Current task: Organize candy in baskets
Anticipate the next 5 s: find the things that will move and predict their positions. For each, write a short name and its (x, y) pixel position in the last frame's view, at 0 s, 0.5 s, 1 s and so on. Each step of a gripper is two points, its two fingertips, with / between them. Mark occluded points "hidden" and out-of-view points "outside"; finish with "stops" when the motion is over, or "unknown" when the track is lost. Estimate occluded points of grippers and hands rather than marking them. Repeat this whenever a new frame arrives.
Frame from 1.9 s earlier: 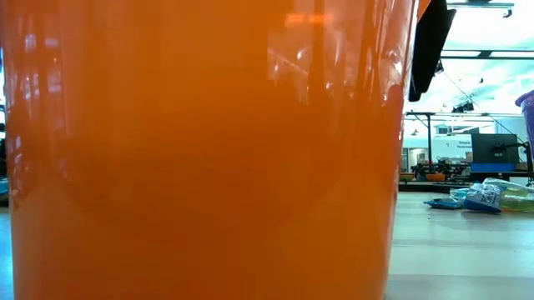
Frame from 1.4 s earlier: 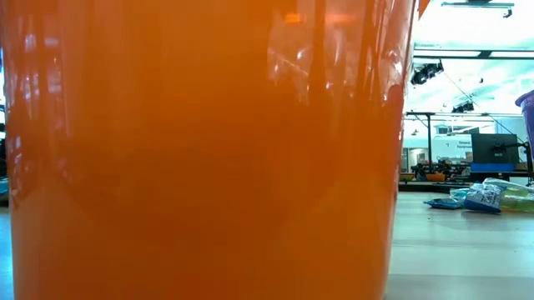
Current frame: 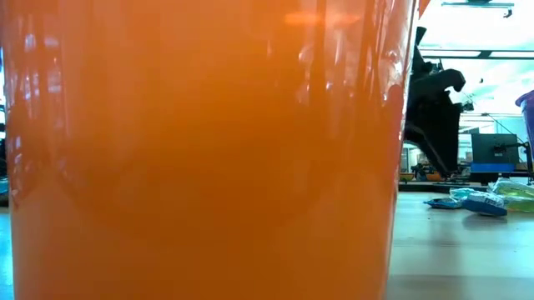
small blue candy packet: (443, 203) (443, 203) (443, 203) (441, 203) (428, 191) (415, 176) hidden hidden hidden hidden hidden
yellow candy in clear wrapper: (515, 190) (515, 190) (515, 190) (515, 190) (512, 191) (512, 196) (522, 201) stops
black robot gripper: (443, 177)/(451, 176) (437, 184)/(450, 182) (432, 191)/(450, 189) (438, 203)/(457, 207) (430, 193)/(440, 197) (416, 178)/(421, 180) outside outside outside outside (449, 142)/(477, 132)

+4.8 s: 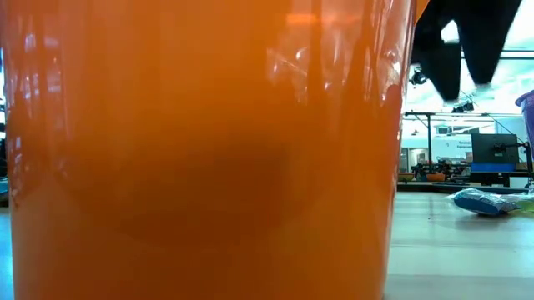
blue and white candy packet: (481, 203) (483, 203) (486, 203) (465, 182) (449, 166) hidden hidden hidden hidden hidden hidden
black robot gripper: (451, 102)/(482, 85) (452, 180)/(477, 178) (468, 197)/(495, 204) (458, 183)/(473, 189) (448, 170)/(454, 173) outside outside outside outside outside (392, 83)/(412, 83)

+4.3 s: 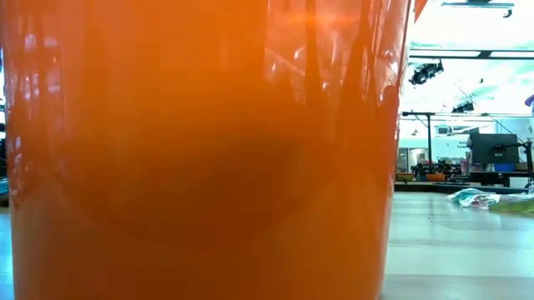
black robot gripper: outside (392, 83)/(412, 83) outside outside (367, 104)/(375, 107) (416, 123)/(420, 123) (450, 159)/(453, 159) (455, 183)/(460, 183) (451, 188)/(465, 187) (451, 189)/(470, 186) (453, 200)/(473, 195)

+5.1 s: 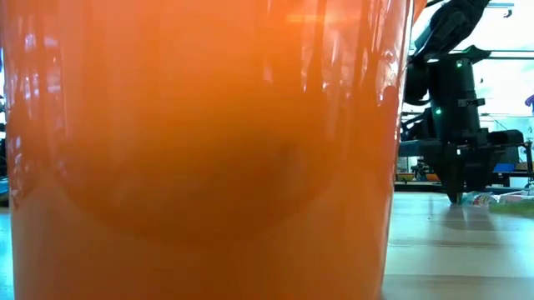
teal candy in clear wrapper: (468, 198) (440, 168) (412, 138) hidden hidden hidden hidden hidden hidden hidden hidden
black robot gripper: (454, 203)/(473, 197) (432, 169)/(445, 165) (409, 135)/(417, 132) outside outside outside outside outside outside outside outside

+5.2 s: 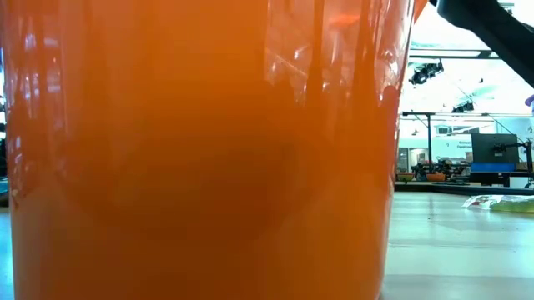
black robot gripper: outside outside outside outside outside (462, 133)/(468, 133) (482, 163)/(496, 162) (498, 179)/(512, 179) (511, 196)/(524, 196) (513, 202)/(527, 202) (514, 203)/(524, 203)

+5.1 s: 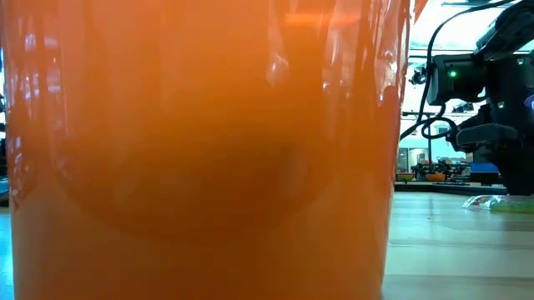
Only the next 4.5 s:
yellow candy in clear wrapper: (519, 200) (499, 159) hidden hidden hidden hidden hidden hidden hidden hidden
black robot gripper: (514, 203)/(523, 203) (477, 163)/(486, 161) outside outside outside outside outside (441, 7)/(446, 6) (466, 75)/(473, 73) (488, 138)/(498, 136)

